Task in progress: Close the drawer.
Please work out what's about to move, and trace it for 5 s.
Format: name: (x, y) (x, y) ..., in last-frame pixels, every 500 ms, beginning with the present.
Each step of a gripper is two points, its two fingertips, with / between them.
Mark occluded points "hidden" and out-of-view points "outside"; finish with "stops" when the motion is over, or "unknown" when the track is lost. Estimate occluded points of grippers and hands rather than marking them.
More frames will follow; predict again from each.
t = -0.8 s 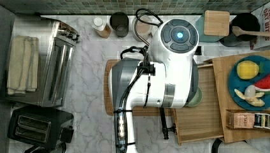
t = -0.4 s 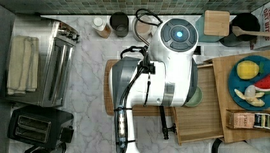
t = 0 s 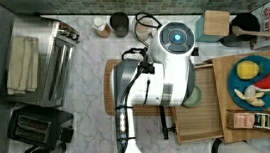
wooden drawer with black handle: (195, 104) (195, 104) (195, 104) (195, 104) (195, 104) (195, 104) (196, 103) (200, 103) (210, 101) (221, 99) (227, 98)
small green bowl: (191, 95) (191, 95) (191, 95) (191, 95) (191, 95) (191, 95) (192, 95) (195, 95) (205, 93) (215, 91) hidden
gripper: (156, 67)/(152, 64) (152, 75)/(149, 73) (145, 84)/(141, 83) (142, 89)/(137, 90) (143, 96)/(139, 97) (145, 102)/(141, 103) (148, 103)/(145, 104) (162, 106)/(159, 107) (172, 106)/(169, 107) (185, 101)/(181, 102) (199, 99)/(196, 100)

